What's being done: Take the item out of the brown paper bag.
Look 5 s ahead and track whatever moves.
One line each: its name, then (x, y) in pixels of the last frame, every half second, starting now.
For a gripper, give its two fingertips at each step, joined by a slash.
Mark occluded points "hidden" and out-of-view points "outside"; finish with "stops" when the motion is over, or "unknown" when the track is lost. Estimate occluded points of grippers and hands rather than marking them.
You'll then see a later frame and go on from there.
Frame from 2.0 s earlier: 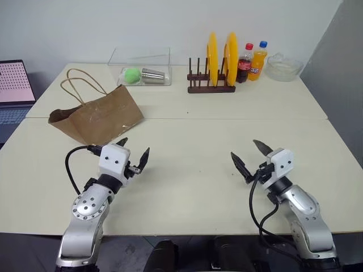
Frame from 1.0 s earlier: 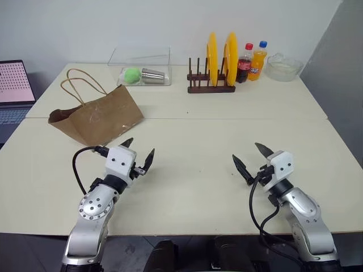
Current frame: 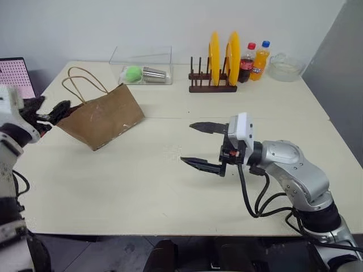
brown paper bag: (98, 115) (98, 115) (98, 115) (103, 105) (135, 100) (172, 104) (196, 106) (192, 105) stops
left gripper: (44, 97)/(70, 101) (66, 95)/(86, 99) (84, 95)/(88, 98) (92, 83)/(92, 85) (124, 75)/(125, 77) (165, 79)/(165, 81) (189, 82)/(190, 84) (188, 82)/(189, 84) (187, 82)/(187, 84) (180, 77)/(191, 85) (167, 72)/(177, 84)
right gripper: (189, 126)/(180, 158) (183, 121)/(174, 155) (182, 120)/(173, 155) (189, 118)/(179, 151) (206, 125)/(194, 154) (224, 133)/(209, 158) (237, 136)/(219, 158) (239, 132)/(220, 153) (236, 131)/(218, 152) (238, 129)/(220, 150) (233, 124)/(214, 148)

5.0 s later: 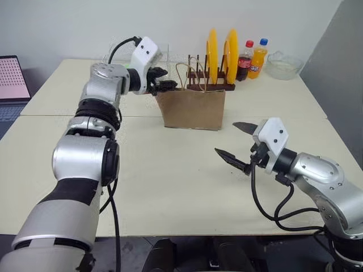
brown paper bag: (190, 105) (187, 105) (185, 105) (186, 106) (185, 116) (186, 140) (187, 138) (188, 135) stops
left gripper: (167, 72)/(177, 84) (151, 118)/(162, 131) (147, 117)/(163, 131) (156, 136)/(169, 152) (159, 148)/(169, 167) (159, 148)/(167, 169) (167, 140)/(169, 168) (183, 145)/(174, 172) (199, 154)/(188, 175) (195, 150)/(193, 151) (195, 146)/(193, 148)
right gripper: (233, 124)/(214, 148) (229, 122)/(223, 131) (220, 86)/(217, 89) (204, 90)/(203, 93) (198, 100)/(197, 102) (195, 113)/(195, 116) (207, 143)/(204, 149) (219, 167)/(214, 179) (223, 164)/(216, 186) (216, 173)/(213, 198) (188, 169)/(191, 192)

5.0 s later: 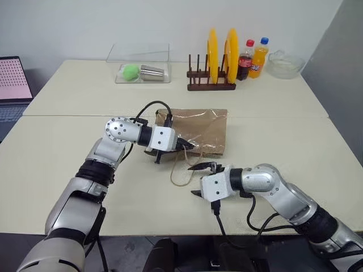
brown paper bag: (188, 134) (186, 133) (187, 131) (191, 129) (194, 126) (193, 128) (192, 128) (191, 129) (192, 128) (189, 125) (188, 121)
left gripper: (195, 146)/(193, 148) (194, 141)/(193, 142) (196, 135)/(195, 137) (202, 116)/(201, 118) (200, 85)/(199, 87) (197, 93)/(196, 95) (196, 88)/(195, 91) (195, 88)/(195, 90) (195, 88)/(195, 90) (192, 86)/(192, 88) (189, 87)/(189, 89)
right gripper: (188, 169)/(191, 192) (189, 171)/(193, 192) (180, 169)/(184, 184) (184, 177)/(185, 180) (188, 175)/(189, 181) (188, 159)/(190, 170) (178, 134)/(179, 145) (175, 124)/(176, 138) (172, 121)/(173, 135) (172, 121)/(172, 134) (174, 124)/(175, 137)

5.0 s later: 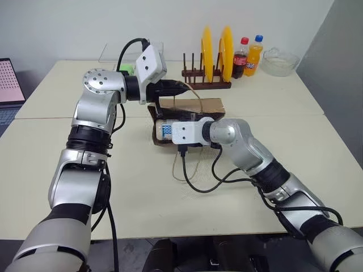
brown paper bag: (188, 121) (189, 120) (189, 120) (188, 120) (191, 120) (191, 120) (190, 118) (189, 120) (189, 113) (189, 106) (190, 103)
white bottle with blue label: (173, 130) (178, 131) (224, 101) (264, 123) (263, 131) stops
left gripper: (189, 87)/(189, 89) (192, 88)/(192, 90) (196, 91)/(195, 92) (197, 92)/(197, 94) (197, 91)/(197, 93) (199, 90)/(199, 92) (198, 79)/(198, 86) (185, 62)/(191, 92) (168, 60)/(179, 88) (152, 59)/(168, 84) (138, 78)/(157, 100)
right gripper: (174, 124)/(175, 137) (181, 125)/(182, 144) (233, 91)/(221, 120) (270, 116)/(264, 134) (268, 124)/(263, 141) (267, 123)/(260, 143) (245, 127)/(228, 154) (245, 114)/(221, 137) (244, 114)/(220, 136) (243, 114)/(218, 135) (246, 114)/(221, 133)

